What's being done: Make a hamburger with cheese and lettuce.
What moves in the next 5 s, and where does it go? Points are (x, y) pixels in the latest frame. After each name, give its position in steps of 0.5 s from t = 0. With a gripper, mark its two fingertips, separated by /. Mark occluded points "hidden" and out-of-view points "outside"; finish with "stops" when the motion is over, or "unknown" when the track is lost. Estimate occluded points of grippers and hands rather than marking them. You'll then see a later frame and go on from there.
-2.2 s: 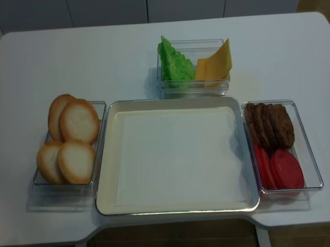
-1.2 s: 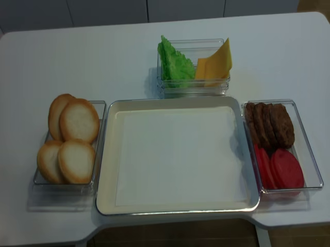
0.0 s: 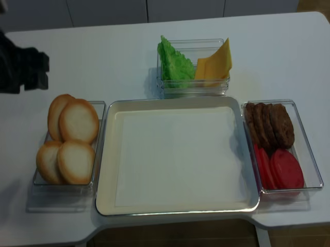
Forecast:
toasted bun slice: (64, 119) (64, 119) (64, 119) (64, 119) (64, 119) (65, 119) (64, 116) (57, 97) (41, 63) (70, 50) (133, 71)
black robot gripper: (44, 88)/(16, 93) (49, 88)/(27, 89) (56, 92)/(39, 90) (59, 98)/(45, 96) (61, 104)/(50, 103) (62, 107)/(55, 107) (59, 104)/(56, 105) (50, 85)/(46, 85) (31, 50)/(28, 52) (55, 37)/(52, 39) (118, 56)/(114, 60)

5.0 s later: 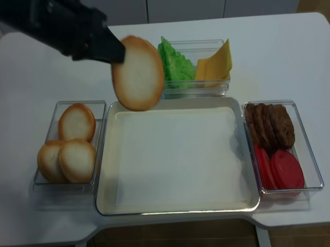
toasted bun slice: (138, 73) (164, 105) (189, 126) (182, 149) (181, 155) (180, 156) (180, 159) stops
black robot gripper: (123, 58)/(119, 61) (151, 91)/(146, 95) (177, 114)/(172, 119) (172, 137)/(168, 140) (172, 143)/(167, 146) (173, 143)/(164, 148) (178, 130)/(163, 137) (155, 125)/(134, 125) (101, 101)/(74, 98) outside outside

